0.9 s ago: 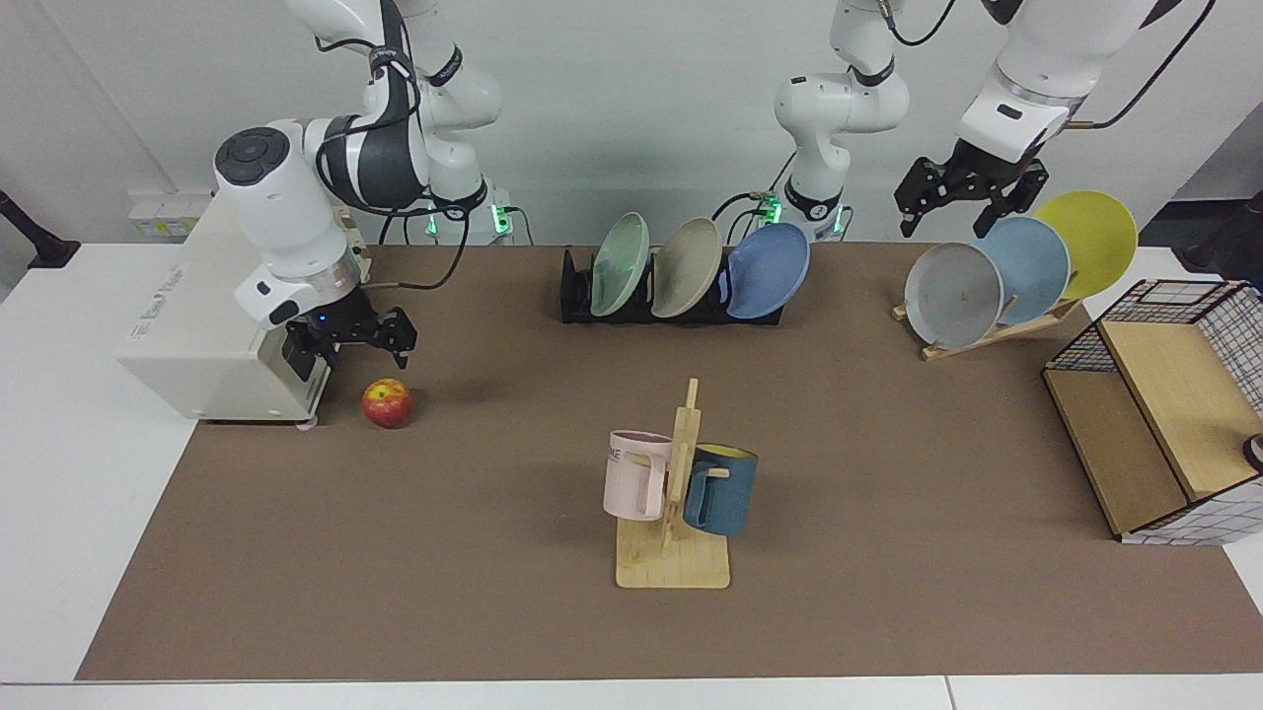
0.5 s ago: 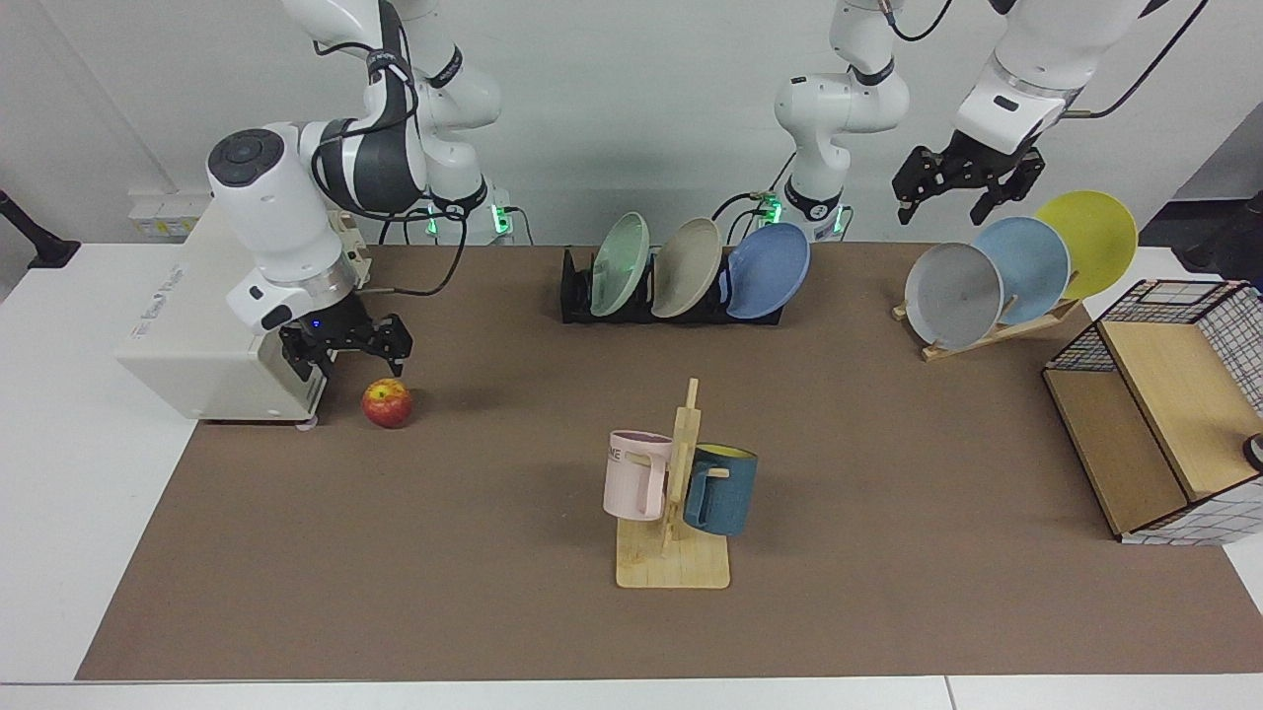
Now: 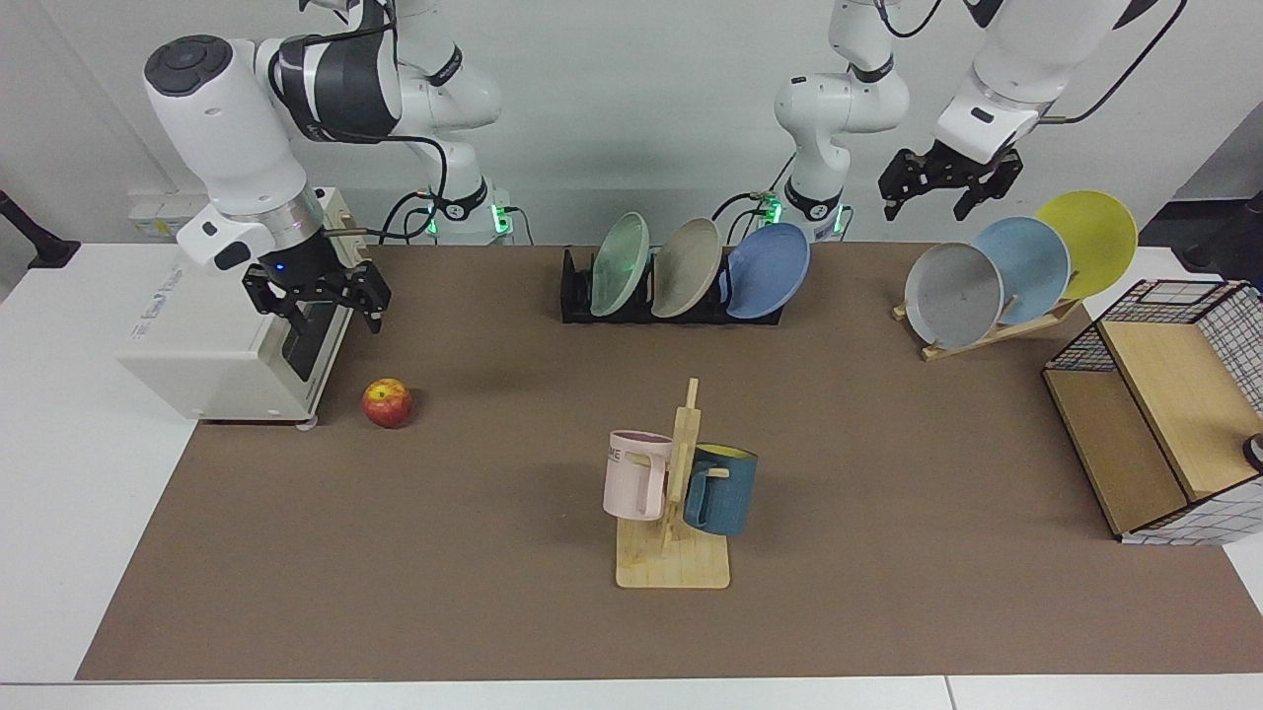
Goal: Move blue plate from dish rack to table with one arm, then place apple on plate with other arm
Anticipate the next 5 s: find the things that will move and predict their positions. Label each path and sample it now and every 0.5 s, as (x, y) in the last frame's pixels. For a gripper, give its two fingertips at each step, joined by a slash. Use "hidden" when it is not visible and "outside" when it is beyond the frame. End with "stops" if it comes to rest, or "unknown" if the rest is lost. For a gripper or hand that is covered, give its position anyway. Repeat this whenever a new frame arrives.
blue plate: (766, 270) (766, 270) (766, 270) (766, 270) (766, 264) (787, 256) (775, 315) (739, 366) (710, 392) stops
red apple: (387, 402) (387, 402) (387, 402) (387, 402) (387, 402) (387, 402) (387, 402) (387, 402) (371, 385) (371, 350) (475, 341)
robot's left gripper: (890, 217)/(954, 216) (795, 265)/(849, 263) (777, 265)/(826, 263) (777, 265)/(814, 265) (791, 265)/(799, 265) (826, 256)/(834, 256) (830, 319)/(837, 321) (777, 380)/(783, 382) (748, 392)/(765, 399) (756, 382)/(801, 397) (858, 296)/(922, 307)
robot's right gripper: (308, 333)/(376, 332) (304, 330)/(373, 328) (304, 330)/(374, 328) (300, 329)/(369, 328) (306, 334)/(374, 333) (333, 376)/(392, 376) (356, 397)/(411, 398) (372, 410)/(414, 410) (364, 401)/(406, 401) (340, 355)/(390, 354) (463, 346)/(510, 348)

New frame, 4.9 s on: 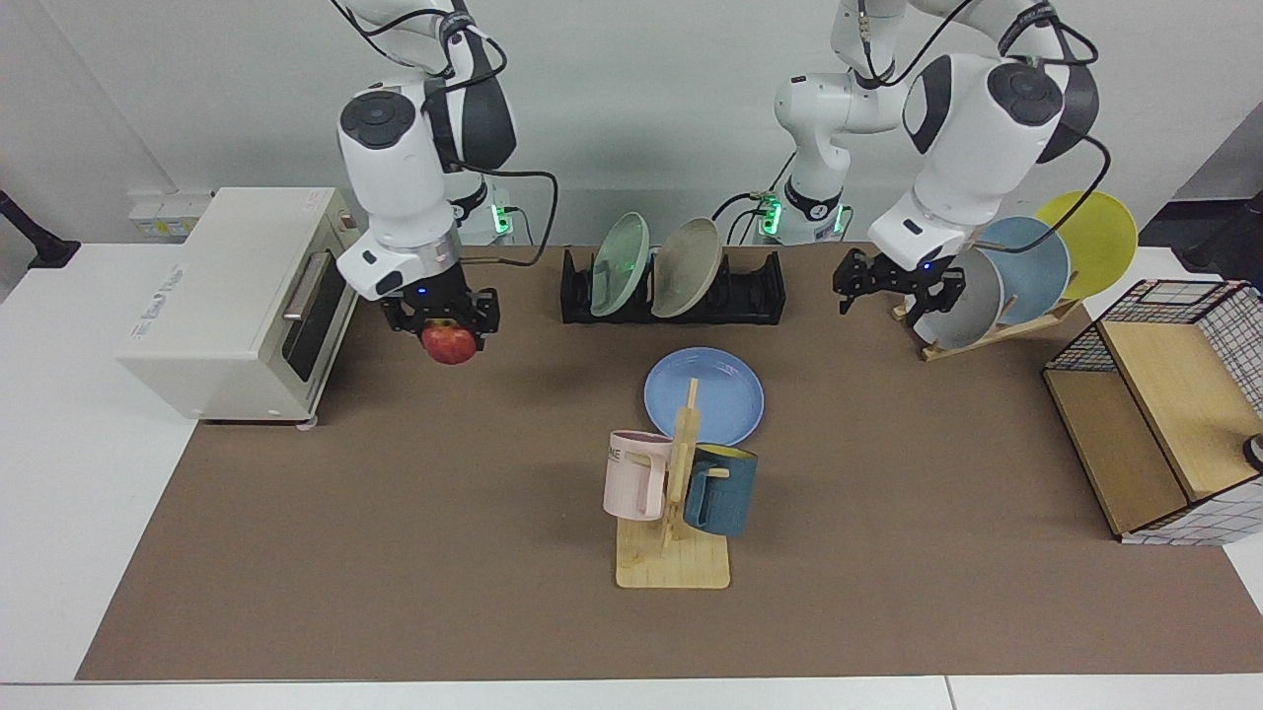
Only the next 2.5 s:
red apple: (448, 339) (584, 347) (655, 371) (702, 386) stops
robot's left gripper: (844, 311)/(906, 322) (905, 259)/(975, 265) (917, 247)/(989, 252) (927, 236)/(999, 239) (928, 223)/(999, 226) (928, 223)/(999, 226)
robot's right gripper: (434, 348)/(482, 348) (562, 352)/(607, 358) (653, 384)/(695, 392) (685, 390)/(724, 397) (670, 378)/(725, 388) (528, 383)/(593, 383)

